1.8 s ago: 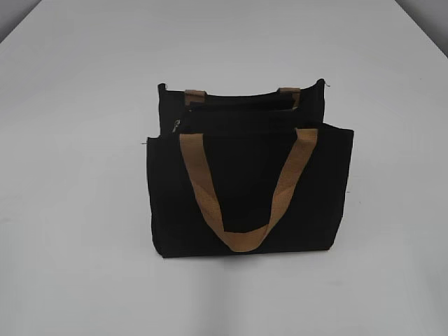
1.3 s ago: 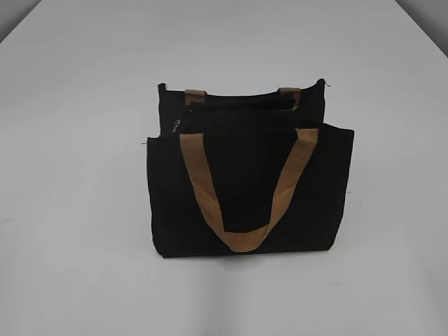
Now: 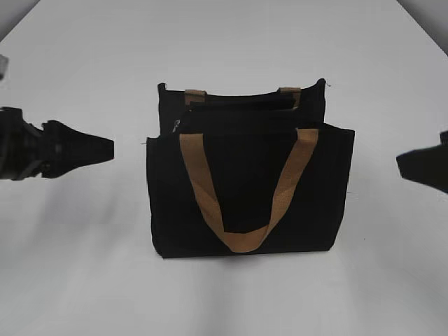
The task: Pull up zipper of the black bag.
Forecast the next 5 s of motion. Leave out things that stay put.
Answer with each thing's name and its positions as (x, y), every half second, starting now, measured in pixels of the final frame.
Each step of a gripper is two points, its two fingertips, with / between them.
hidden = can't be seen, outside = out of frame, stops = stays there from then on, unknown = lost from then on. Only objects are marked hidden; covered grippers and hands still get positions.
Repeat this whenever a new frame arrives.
black bag with brown handles: (248, 174) (248, 173) (249, 172) (249, 172) (248, 173) (248, 173) (248, 173) (244, 176) (232, 181) (223, 183) (223, 184)
robot's left gripper: (99, 150)/(117, 154) (138, 189)/(152, 209) (161, 176)/(175, 194) (177, 175)/(178, 175) (149, 146)/(149, 147) (129, 137)/(129, 137) (124, 127)/(125, 128) (117, 109)/(117, 109) (113, 81)/(113, 81) (111, 78)/(111, 78) (114, 77)/(115, 77)
robot's right gripper: (403, 171)/(442, 150) (366, 150)/(402, 132) (365, 150)/(401, 132) (365, 130)/(401, 111) (331, 53)/(360, 34) (191, 122)/(206, 100) (159, 117)/(169, 93) (173, 121)/(180, 94) (180, 132)/(187, 110) (159, 122)/(172, 103) (156, 146)/(171, 130)

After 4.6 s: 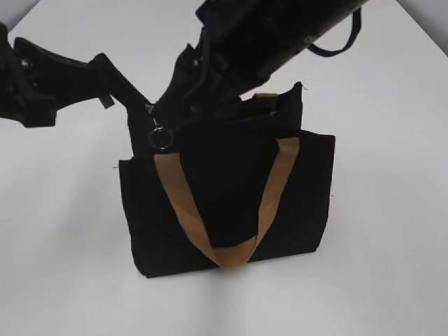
black bag with brown handles: (223, 183) (223, 184) (223, 184) (223, 184) (226, 182) (232, 178) (234, 178) (235, 181) (236, 184) stops
robot's left gripper: (111, 78)/(111, 78) (114, 77)/(115, 77) (114, 76)/(115, 77) (115, 77)/(115, 77) (111, 75)/(112, 75) (105, 72)/(106, 72) (102, 71)/(102, 71) (107, 74)/(107, 74) (91, 96)/(109, 102) outside outside
robot's right gripper: (157, 113)/(172, 95) (156, 148)/(171, 133) (156, 144)/(167, 132) (157, 139)/(168, 127) (177, 121)/(177, 121) (208, 117)/(208, 116) (261, 106)/(261, 106) (337, 101)/(337, 101) (358, 114)/(395, 101) outside outside

